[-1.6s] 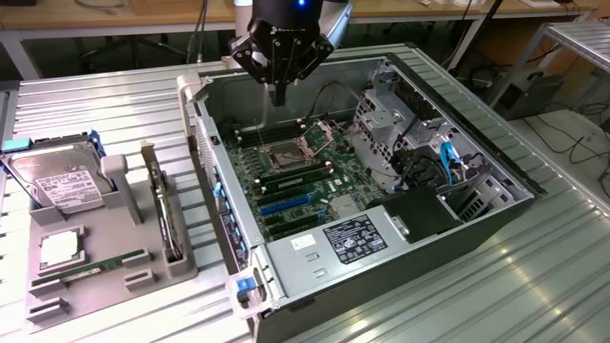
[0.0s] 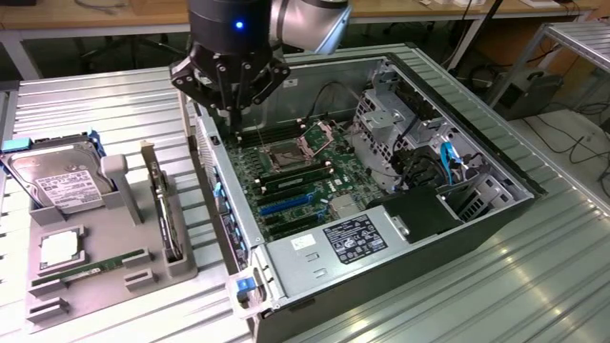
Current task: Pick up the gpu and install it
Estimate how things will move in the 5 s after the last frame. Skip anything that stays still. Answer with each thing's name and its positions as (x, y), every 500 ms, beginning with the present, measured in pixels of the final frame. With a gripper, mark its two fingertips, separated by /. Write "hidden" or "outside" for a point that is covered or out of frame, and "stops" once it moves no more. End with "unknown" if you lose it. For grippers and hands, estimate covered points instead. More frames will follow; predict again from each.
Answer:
gripper: (234, 129)/(233, 129) (213, 137)/(212, 137) (190, 145)/(190, 146) (164, 156)/(164, 156) (148, 163)/(148, 163) (148, 163)/(148, 163) (148, 163)/(148, 163) (148, 163)/(148, 163) (157, 161)/(138, 164) (163, 162)/(134, 167) (164, 168)/(136, 173)

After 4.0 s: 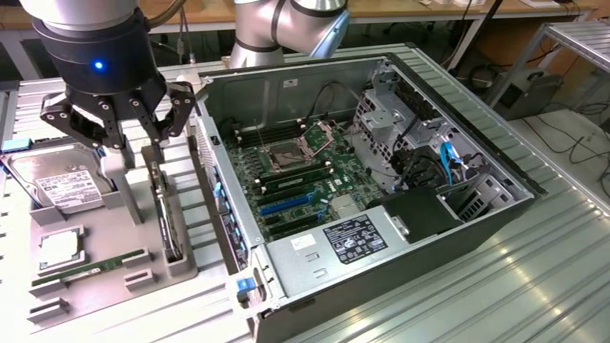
gripper: (157, 161)/(138, 164) (163, 162)/(134, 167) (164, 168)/(136, 173) (166, 174)/(138, 179) (168, 182)/(142, 187) (170, 188)/(144, 193) (172, 194)/(146, 199) (173, 199)/(148, 204) (174, 202)/(149, 208) (173, 207)/(149, 212) (173, 211)/(149, 216)

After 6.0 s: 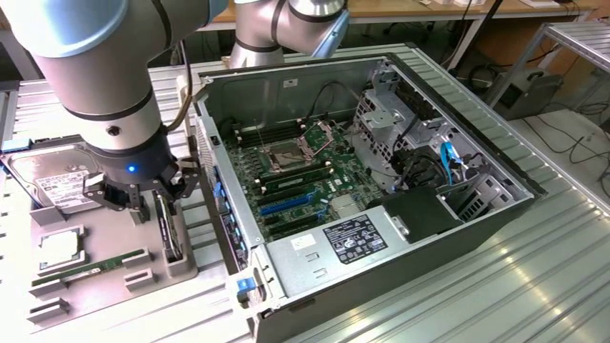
graphics card: (164, 211) (163, 211) (162, 211) (163, 212) (163, 211) (162, 209) (160, 203) (157, 196) (156, 189) (157, 180) (159, 170)
gripper: (173, 213)/(150, 218) (174, 214)/(151, 219) (173, 215)/(152, 219) (168, 216)/(156, 219) (168, 215)/(156, 219) (167, 214)/(156, 218) (165, 208)/(153, 211) (162, 195)/(149, 199) (161, 184)/(147, 187) (161, 174)/(147, 177) (164, 162)/(149, 165)

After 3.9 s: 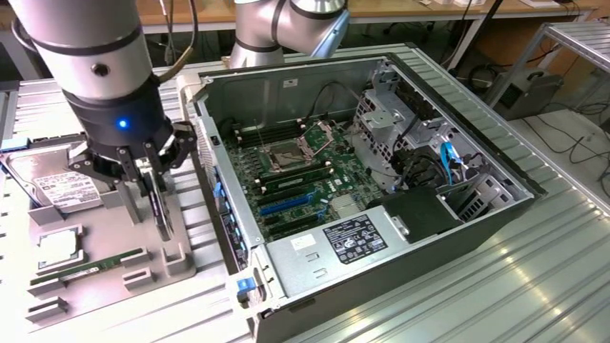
graphics card: (155, 191) (157, 181) (159, 172) (165, 162) (179, 151) (205, 139) (229, 131) (253, 127) (273, 124) (291, 124) (309, 123)
gripper: (161, 186)/(148, 190) (161, 176)/(147, 180) (163, 164)/(148, 168) (170, 152)/(155, 156) (182, 140)/(167, 144) (205, 122)/(189, 125) (226, 113)/(211, 116) (250, 108)/(236, 111) (276, 108)/(263, 111) (295, 109)/(283, 112) (311, 110)/(299, 113)

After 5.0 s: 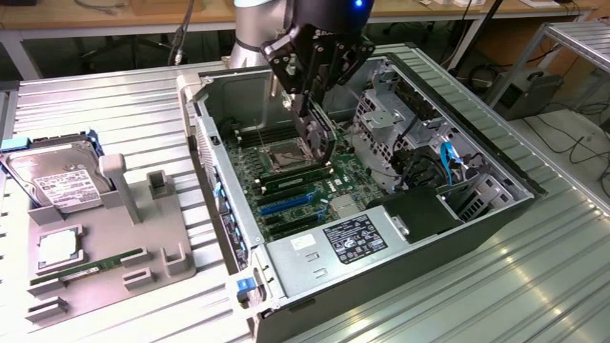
graphics card: (309, 123) (316, 123) (324, 123) (324, 123) (324, 123) (324, 123) (323, 123) (321, 123) (318, 124) stops
gripper: (311, 110)/(299, 113) (330, 114)/(319, 116) (333, 115)/(323, 118) (333, 115)/(323, 118) (333, 115)/(323, 118) (333, 115)/(322, 118) (331, 115)/(322, 119) (330, 116)/(322, 121) (328, 118)/(321, 124) (326, 120)/(321, 127) (325, 122)/(321, 129)

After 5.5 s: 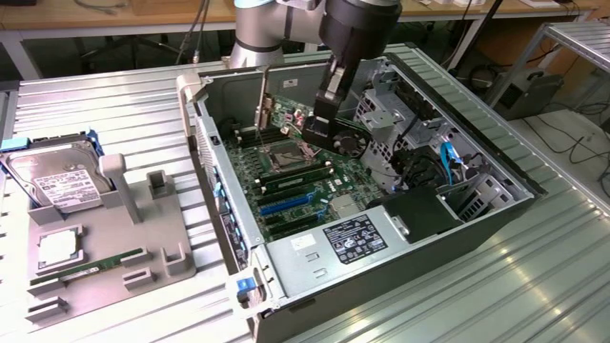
graphics card: (314, 127) (312, 129) (311, 132) (309, 135) (308, 138) (307, 139) (307, 140) (307, 140) (307, 140) (307, 143) (306, 146)
gripper: (324, 123)/(321, 131) (323, 125)/(321, 133) (322, 127)/(321, 135) (320, 130)/(321, 138) (320, 132)/(322, 140) (319, 134)/(322, 142) (319, 134)/(322, 142) stops

